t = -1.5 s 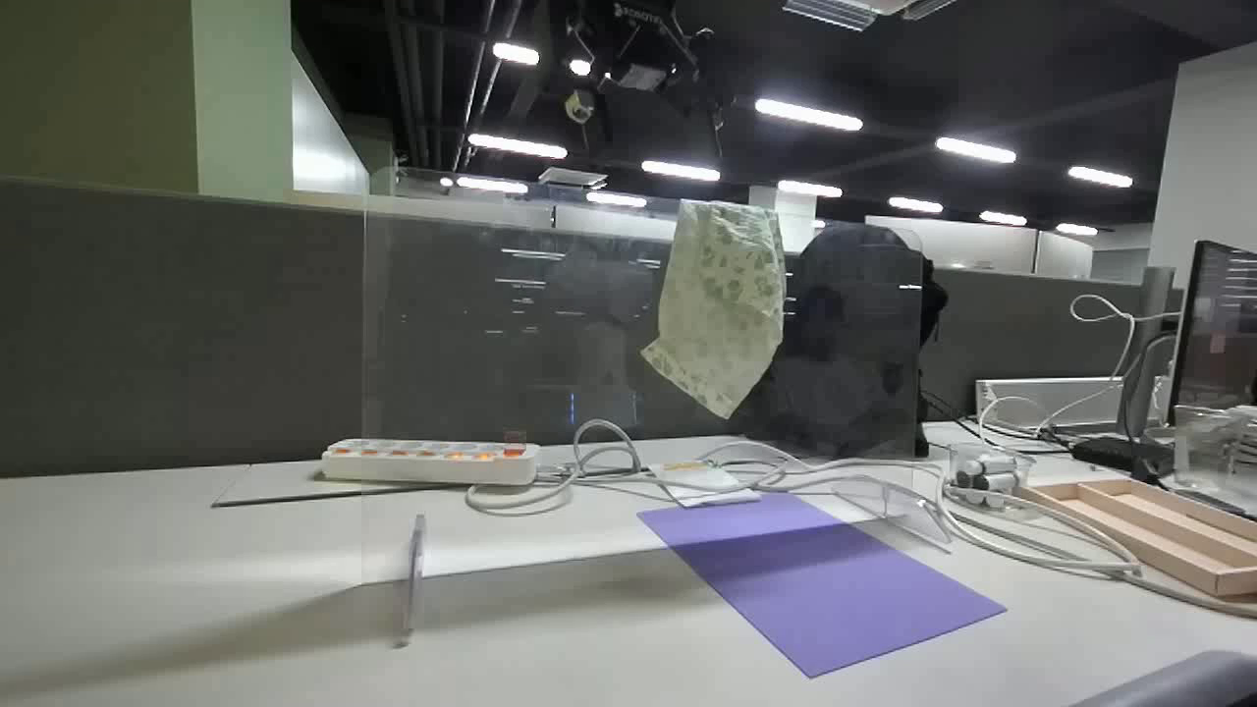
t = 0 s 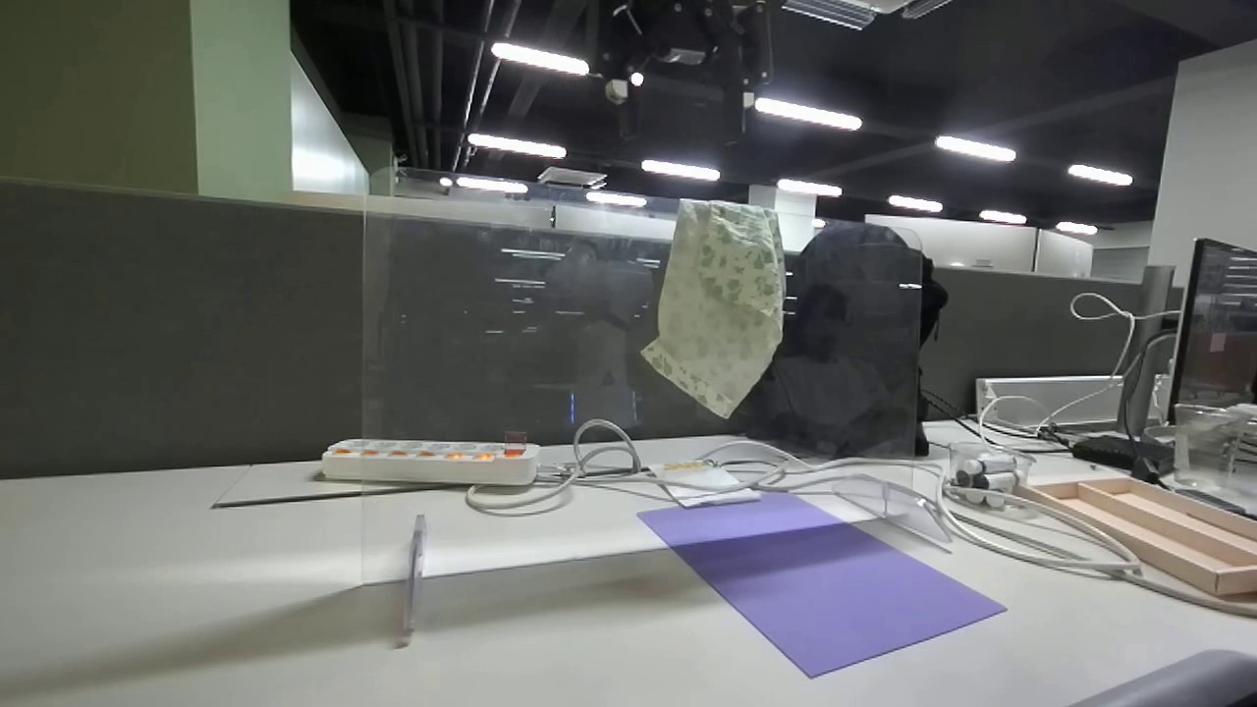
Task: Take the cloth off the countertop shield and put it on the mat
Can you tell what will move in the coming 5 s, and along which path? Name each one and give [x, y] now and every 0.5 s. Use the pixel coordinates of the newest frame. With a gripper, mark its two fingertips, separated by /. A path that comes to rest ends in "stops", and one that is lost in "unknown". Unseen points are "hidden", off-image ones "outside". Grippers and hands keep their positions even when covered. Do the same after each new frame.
pale green patterned cloth: [719, 308] [719, 308] [719, 308] [719, 308] [719, 308] [719, 308] [719, 308] [719, 308] [719, 308] [715, 310] [701, 348]
black robot gripper: [623, 139]/[738, 143] [651, 136]/[760, 143] [679, 136]/[780, 146] [707, 154]/[798, 165] [734, 172]/[816, 183] [757, 192]/[830, 203] [762, 220]/[826, 225] [761, 243]/[812, 243] [758, 261]/[786, 260] [751, 263]/[760, 265] [738, 291]/[746, 293]

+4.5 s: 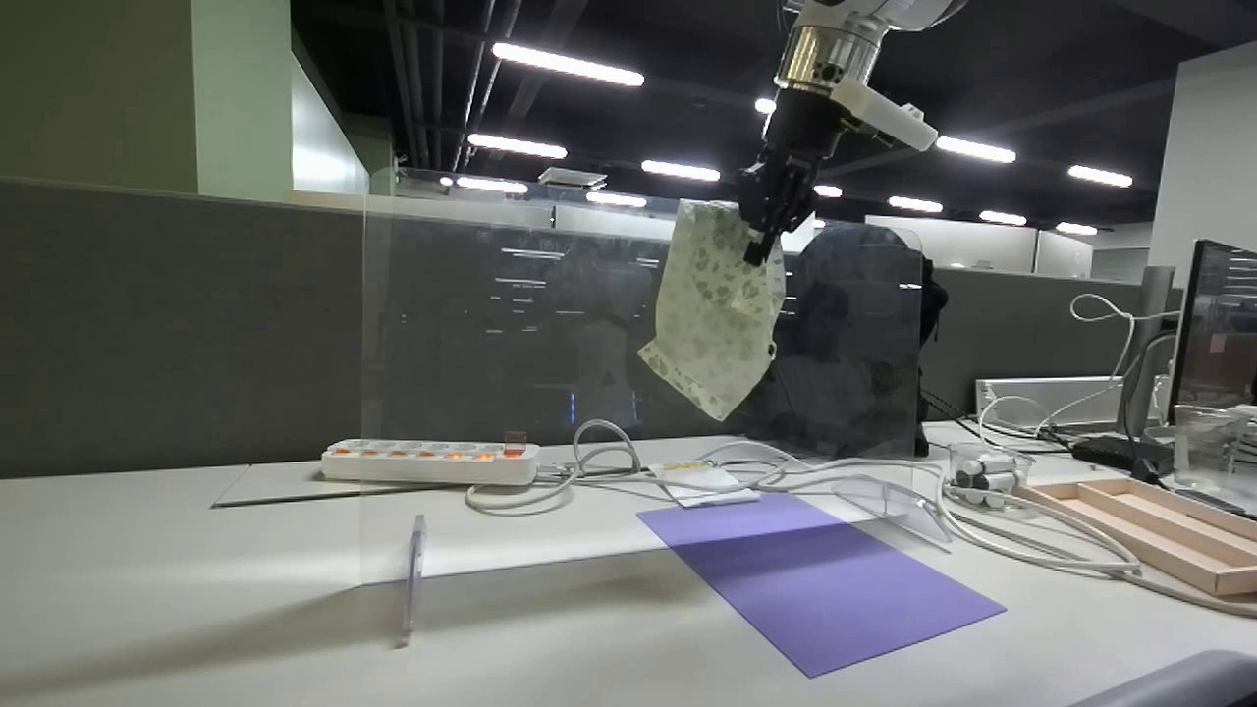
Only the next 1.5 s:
pale green patterned cloth: [715, 310] [700, 351] [733, 448] [766, 542]
black robot gripper: [750, 263]/[758, 265] [737, 293]/[745, 295] [746, 328]/[755, 329] [756, 361]/[766, 361]

